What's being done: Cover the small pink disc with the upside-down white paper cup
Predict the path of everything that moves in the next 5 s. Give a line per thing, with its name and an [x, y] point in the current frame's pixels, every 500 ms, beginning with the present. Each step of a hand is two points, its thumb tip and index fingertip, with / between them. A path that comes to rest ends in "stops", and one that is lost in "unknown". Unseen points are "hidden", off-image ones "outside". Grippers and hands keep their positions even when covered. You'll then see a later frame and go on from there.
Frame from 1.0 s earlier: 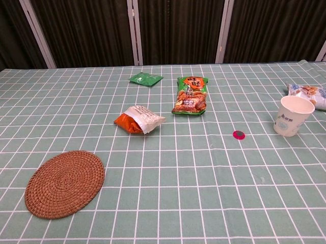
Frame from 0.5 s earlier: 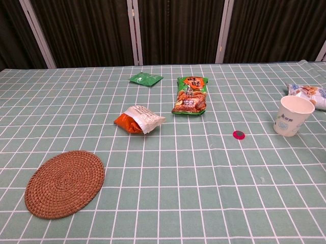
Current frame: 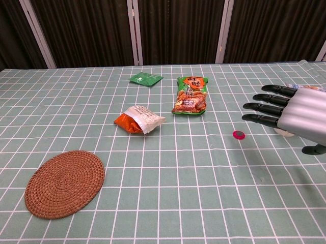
white paper cup: [292, 116] [292, 116] [298, 115] [300, 113] [280, 114] [254, 134] [249, 153] [256, 163] [257, 165] hidden [253, 159]
silver five-fingered robot hand: [303, 150]/[242, 117] [298, 133]/[251, 115] [311, 128]/[267, 112] [308, 125]/[274, 111] [289, 123]/[259, 106] [260, 149]/[231, 124] [265, 170]/[220, 135] [288, 171]/[225, 142] [284, 176]/[220, 159] [264, 176]/[206, 167] [255, 180]/[202, 173]

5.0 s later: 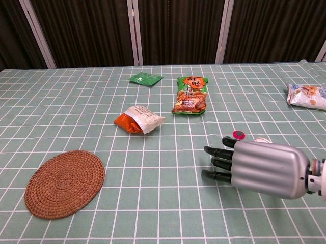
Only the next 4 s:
white paper cup: [253, 159] hidden [245, 137] [237, 107] [234, 106] [235, 111] [238, 120] stops
silver five-fingered robot hand: [255, 180]/[202, 173] [246, 176]/[216, 171] [240, 147]/[211, 135] [226, 113]/[211, 89] [222, 109]/[212, 84] [224, 115]/[214, 84] [227, 119]/[214, 81] [230, 119]/[215, 74] outside

